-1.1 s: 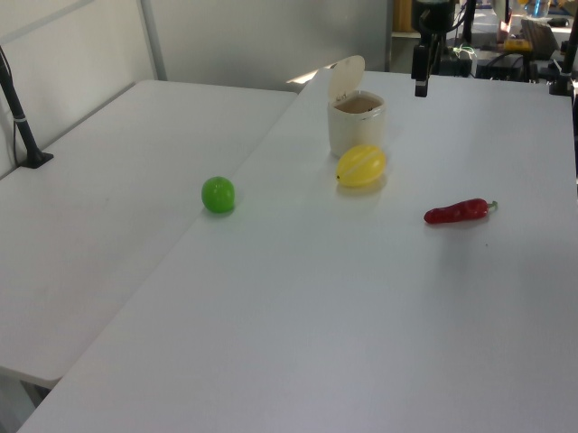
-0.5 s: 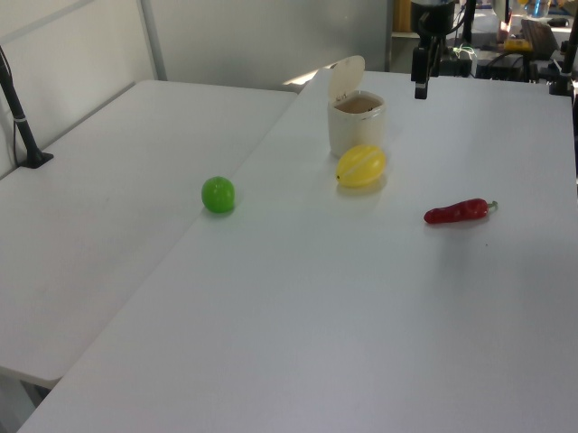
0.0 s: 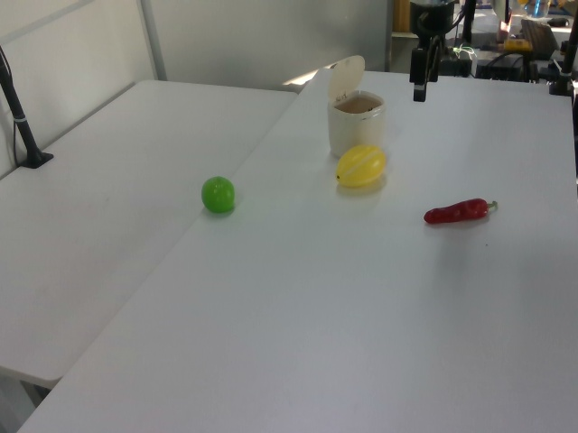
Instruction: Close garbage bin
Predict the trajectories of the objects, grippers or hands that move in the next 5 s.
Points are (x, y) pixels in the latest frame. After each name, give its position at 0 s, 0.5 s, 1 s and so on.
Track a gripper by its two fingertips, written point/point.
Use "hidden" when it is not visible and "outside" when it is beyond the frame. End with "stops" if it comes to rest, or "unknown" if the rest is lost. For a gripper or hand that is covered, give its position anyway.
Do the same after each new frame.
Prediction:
gripper: (431, 82)/(419, 100) (426, 94)/(423, 100) (423, 99)/(423, 99) (396, 75)/(396, 75) (369, 60)/(369, 60) (356, 43)/(356, 43) (351, 46)/(351, 46) (350, 54)/(350, 54) (356, 79)/(356, 79) (354, 94)/(354, 94) (358, 104)/(358, 105)

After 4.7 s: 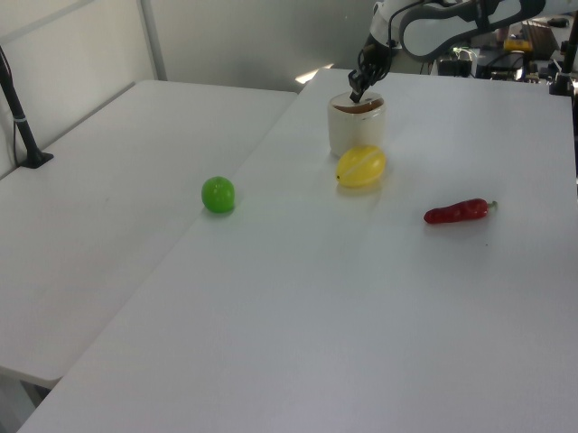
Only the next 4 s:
gripper: (354, 100)/(354, 100) (361, 105)/(361, 105) (362, 107)/(362, 107) (362, 107)/(362, 107) (362, 107)/(362, 107) (362, 101)/(362, 101) (381, 76)/(381, 76) (403, 85)/(403, 85) (425, 81)/(421, 89)

